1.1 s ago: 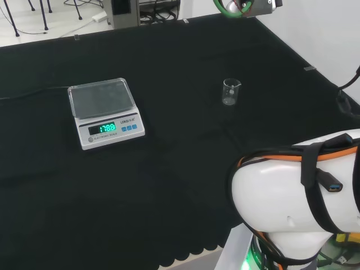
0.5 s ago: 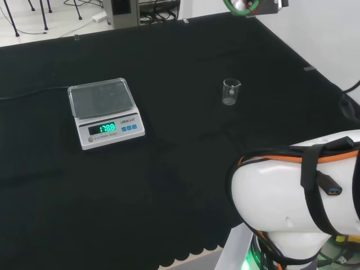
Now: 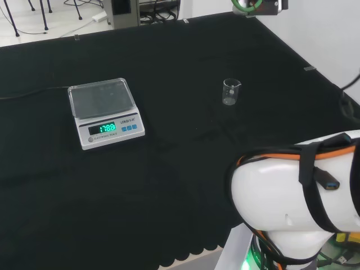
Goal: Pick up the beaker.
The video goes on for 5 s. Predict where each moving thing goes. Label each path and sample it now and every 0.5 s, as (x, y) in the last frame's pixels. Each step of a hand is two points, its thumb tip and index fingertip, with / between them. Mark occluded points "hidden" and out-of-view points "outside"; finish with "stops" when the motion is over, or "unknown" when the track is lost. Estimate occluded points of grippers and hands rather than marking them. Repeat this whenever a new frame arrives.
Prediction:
white robot hand: outside (196, 16)/(219, 8) (197, 32)/(217, 19) (198, 42)/(217, 29) (201, 53)/(219, 39) (207, 63)/(224, 49) (214, 65)/(231, 54) (217, 72)/(236, 60) (216, 83)/(240, 70) (217, 89)/(241, 78) (219, 96)/(240, 84)

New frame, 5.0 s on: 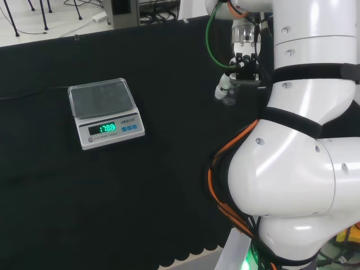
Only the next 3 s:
small clear glass beaker: (231, 92) (231, 92) (230, 91) (227, 89) (227, 86) (226, 76) (225, 57)
white robot hand: (219, 96)/(240, 84) (226, 96)/(238, 85) (226, 95)/(235, 86) (223, 93)/(233, 86) (223, 89)/(234, 83) (223, 79)/(234, 72) (222, 61)/(233, 54)

